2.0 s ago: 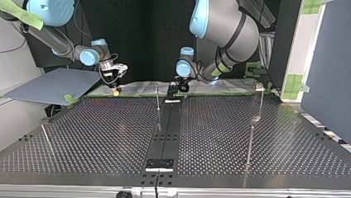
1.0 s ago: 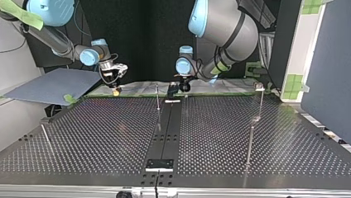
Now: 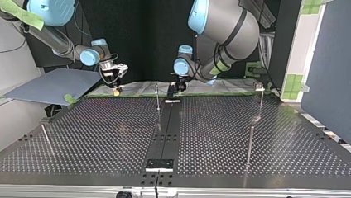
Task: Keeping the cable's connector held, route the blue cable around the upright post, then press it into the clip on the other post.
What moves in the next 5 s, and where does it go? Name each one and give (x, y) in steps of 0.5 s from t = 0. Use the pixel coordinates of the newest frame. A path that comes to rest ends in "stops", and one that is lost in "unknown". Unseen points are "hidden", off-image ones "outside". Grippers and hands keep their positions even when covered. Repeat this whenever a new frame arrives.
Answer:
thin blue cable: (185, 92) (185, 91) (185, 92) (186, 98) (187, 102) (189, 108) (194, 114) (200, 118) (207, 122) (211, 126) (213, 127)
robot's left gripper: (179, 93) (182, 91) (183, 89) (181, 101) (183, 108) (182, 116) (193, 125) (208, 136) (233, 144) (253, 155) (268, 163)

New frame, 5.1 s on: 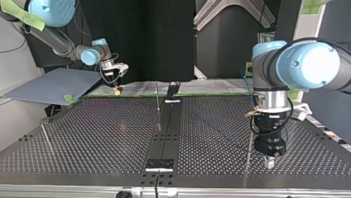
robot's left gripper: (270, 164) (280, 170) (294, 171) (287, 161) (283, 150) (276, 143) (268, 140) (267, 136) (269, 139) (269, 135) (269, 131)

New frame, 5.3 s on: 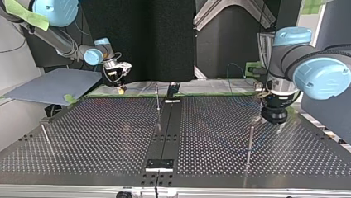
robot's left gripper: (273, 126) (284, 122) (269, 110) (250, 97) (227, 84) (214, 70) (207, 54) (200, 46) (194, 40) (192, 37) (192, 37)

